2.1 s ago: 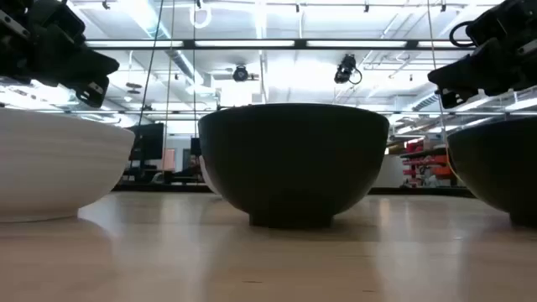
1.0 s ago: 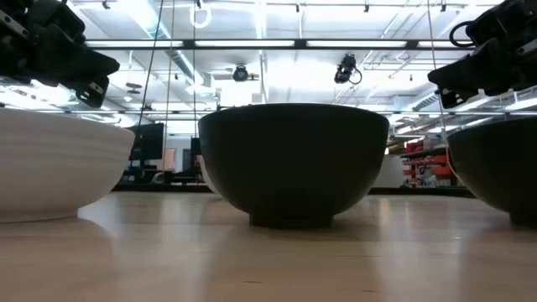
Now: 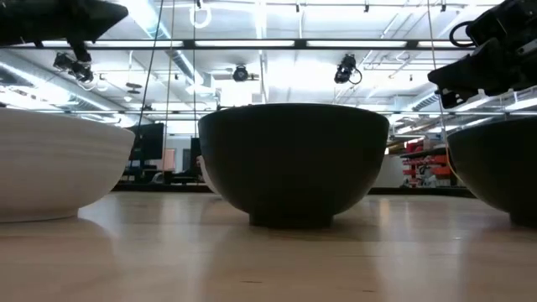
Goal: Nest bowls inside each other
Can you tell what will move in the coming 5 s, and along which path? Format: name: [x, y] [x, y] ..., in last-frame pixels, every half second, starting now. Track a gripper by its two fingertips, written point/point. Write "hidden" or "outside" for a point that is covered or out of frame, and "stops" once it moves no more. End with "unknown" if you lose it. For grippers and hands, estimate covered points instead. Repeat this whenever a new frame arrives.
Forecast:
robot's left gripper: [129, 13]/[129, 11] [135, 30]/[135, 29] [133, 37]/[133, 36] [132, 35]/[132, 33] [138, 25]/[137, 22] [138, 22]/[137, 20] [138, 23]/[137, 20] [141, 31]/[140, 28] [143, 39]/[142, 37] [144, 42]/[143, 41] [146, 57]/[145, 53]
robot's right gripper: [429, 80]/[427, 81] [427, 77]/[426, 78] [424, 14]/[422, 16] outside outside outside [383, 15]/[388, 23] [384, 57]/[393, 63] [371, 78]/[379, 81] [370, 109]/[378, 110] [367, 142]/[374, 143]

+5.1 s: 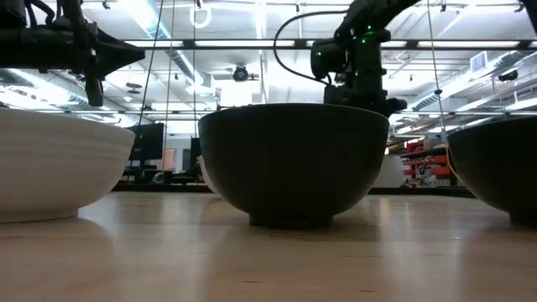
black bowl: hidden hidden hidden hidden hidden hidden hidden [454, 27] [482, 44] [502, 98] [485, 137]
black bowl: [530, 170] [530, 170] [530, 170] [530, 170] [530, 170] [530, 170] [530, 170] [530, 170] [530, 170] [522, 167] [484, 167]
robot's left gripper: [146, 56]/[145, 53] [146, 59]/[145, 56] [146, 62]/[146, 59] [146, 63]/[146, 59] [146, 62]/[146, 60] [146, 66]/[146, 64] [146, 72]/[146, 71] [146, 77]/[146, 75] [145, 78]/[145, 76] [144, 83]/[144, 82] [145, 84]/[145, 83]
robot's right gripper: [365, 147]/[372, 147] [358, 164]/[365, 164] [348, 178]/[356, 179] [346, 180]/[350, 180] [348, 173]/[348, 173] [366, 132]/[366, 132] [411, 79]/[411, 80] [496, 36]/[496, 36] outside outside outside

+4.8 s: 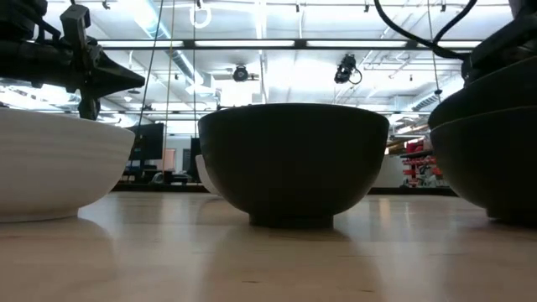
black bowl: [514, 131] [443, 145] [387, 158] [385, 154] [383, 143] [398, 139] [405, 145] [407, 152] [404, 153] [404, 153] [399, 160]
black bowl: [517, 165] [435, 170] [384, 175] [383, 174] [384, 174] [390, 174] [395, 174] stops
robot's right gripper: outside [485, 168]/[486, 168] [412, 156]/[412, 157] [406, 158]/[411, 159] [404, 144]/[408, 146] [415, 137]/[420, 138] [413, 135]/[422, 139] [407, 137]/[420, 142] [397, 108]/[409, 114] [408, 92]/[413, 94] [419, 138]/[419, 138]

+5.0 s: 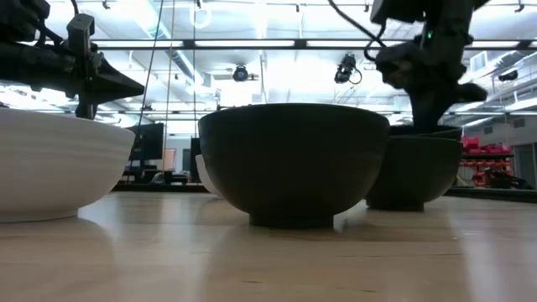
robot's left gripper: [144, 92]/[144, 90] [143, 93]/[144, 91] [143, 93]/[144, 92] [143, 93]/[144, 92] [143, 108]/[143, 105] [159, 98]/[160, 96] [185, 107]/[190, 103] [187, 141]/[193, 138] [209, 154]/[217, 151] [206, 171]/[215, 170] [218, 171]/[221, 170]
robot's right gripper: [419, 138]/[419, 138] [381, 128]/[382, 128] [351, 133]/[351, 133] [345, 145]/[345, 145] [361, 121]/[362, 122] [375, 127]/[377, 128] [405, 128]/[406, 128] [413, 77]/[414, 79] [418, 70]/[419, 72] [419, 72]/[420, 74] [431, 74]/[431, 76]

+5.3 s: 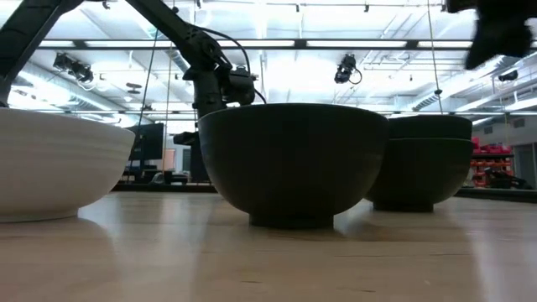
black bowl: [406, 152] [404, 152] [398, 152] [354, 158] hidden hidden hidden hidden hidden hidden hidden
black bowl: [404, 174] [402, 174] [397, 174] [352, 175] hidden hidden hidden hidden hidden hidden hidden
robot's left gripper: [219, 171]/[220, 171] [222, 170]/[222, 170] [248, 125]/[248, 125] [245, 106]/[245, 106] [244, 105]/[245, 105] [245, 106]/[246, 105] [248, 124]/[249, 124] [256, 146]/[257, 146] [263, 137]/[268, 135] [254, 129]/[262, 125] [234, 93]/[241, 89]
robot's right gripper: [470, 69]/[470, 72] [521, 140]/[521, 141] [491, 192]/[492, 192] [403, 180]/[403, 180] [344, 159]/[344, 159] [336, 132]/[336, 132] [345, 79]/[345, 79] [346, 94]/[346, 94] [346, 94]/[346, 94] stops

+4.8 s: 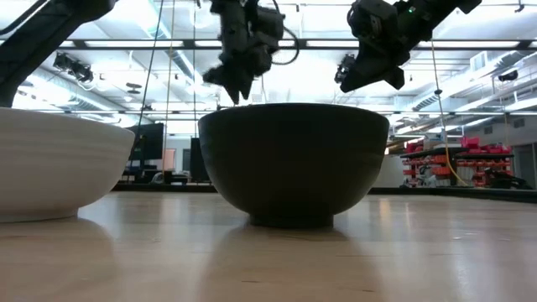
white ribbed bowl: [27, 164] [27, 164] [27, 164] [29, 164] [31, 164] [33, 164] [34, 164] [34, 164] [54, 162] [81, 159] [134, 153]
robot's left gripper: [237, 104]/[245, 100] [220, 90]/[227, 85] [147, 80]/[152, 78] [76, 95]/[84, 94] [47, 148]/[55, 149] [51, 137]/[60, 139] [68, 122]/[75, 123] [70, 125]/[76, 124] [54, 170]/[59, 169] [65, 176]/[66, 176] [114, 150]/[114, 150]
robot's right gripper: [342, 91]/[343, 91] [343, 92]/[344, 92] [346, 92]/[346, 93] [347, 91]/[347, 91] [348, 89]/[348, 90] [348, 89]/[348, 90] [349, 87]/[349, 88] [355, 80]/[355, 81] stops

